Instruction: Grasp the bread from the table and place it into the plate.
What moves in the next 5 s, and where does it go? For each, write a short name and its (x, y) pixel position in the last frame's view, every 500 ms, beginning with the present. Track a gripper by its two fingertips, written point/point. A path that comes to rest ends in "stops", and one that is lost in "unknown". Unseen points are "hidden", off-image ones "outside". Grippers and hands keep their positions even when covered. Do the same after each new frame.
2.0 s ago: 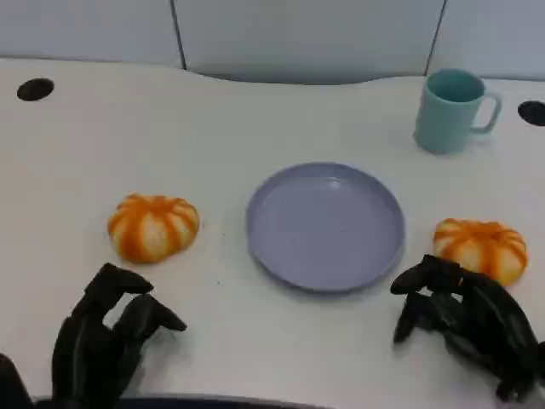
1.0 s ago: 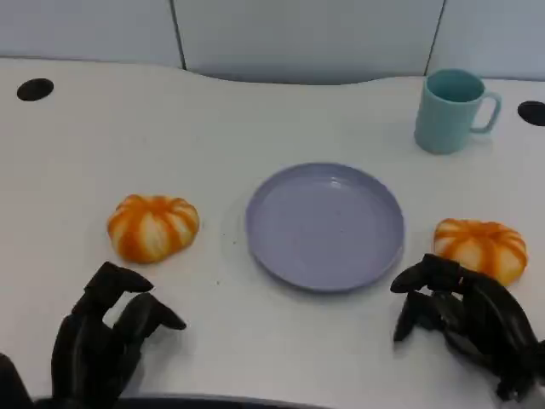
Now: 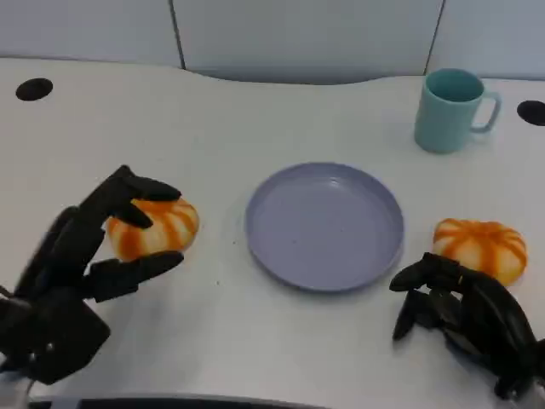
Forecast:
orange striped bread: (153, 228) (153, 228) (153, 228) (153, 228) (154, 228) (155, 228) (157, 230) (155, 231) (156, 210) (188, 167) (250, 162)
left gripper: (182, 256)/(180, 194) (173, 255)/(187, 158) (171, 253)/(183, 167) (170, 257)/(175, 181) (167, 269)/(166, 200) (164, 279)/(162, 212) (163, 281)/(161, 216) (160, 274)/(158, 218) (162, 248)/(160, 199) (193, 204)/(192, 155) (244, 200)/(254, 149)
right gripper: (396, 339)/(391, 287) (396, 339)/(391, 288) (396, 341)/(390, 289) (397, 342)/(391, 290) (398, 343)/(392, 291) (399, 345)/(393, 293) (400, 347)/(394, 295) (401, 348)/(397, 296) (403, 350)/(398, 298) (401, 350)/(395, 298) (400, 349)/(393, 297)

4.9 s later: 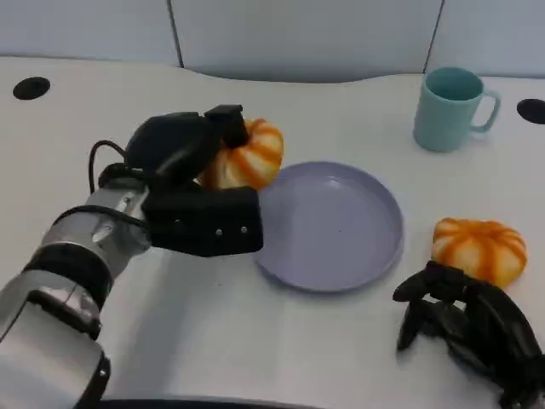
orange striped bread: (239, 158) (291, 177) (322, 193) (327, 189) (332, 179) (317, 194) (312, 200) (316, 201) (322, 201) stops
left gripper: (235, 196)/(244, 145) (281, 215)/(295, 164) (307, 229)/(326, 180) (305, 235)/(330, 180) (305, 237)/(335, 172) (306, 235)/(320, 188) (306, 234)/(315, 195) (308, 234)/(318, 196) (309, 233)/(323, 195) (309, 226)/(322, 185) (307, 215)/(316, 167)
right gripper: (400, 349)/(393, 297) (397, 348)/(391, 295) (394, 347)/(388, 294) (392, 347)/(385, 295) stops

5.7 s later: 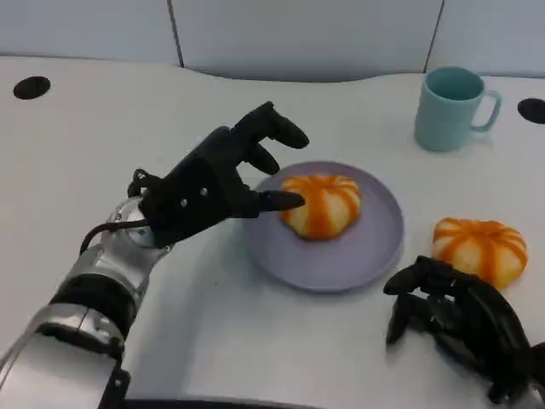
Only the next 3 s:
left gripper: (304, 200)/(307, 143) (251, 185)/(249, 134) (211, 223)/(183, 173) (193, 269)/(153, 226) (183, 301)/(141, 264) (177, 315)/(139, 279) (171, 324)/(143, 290)

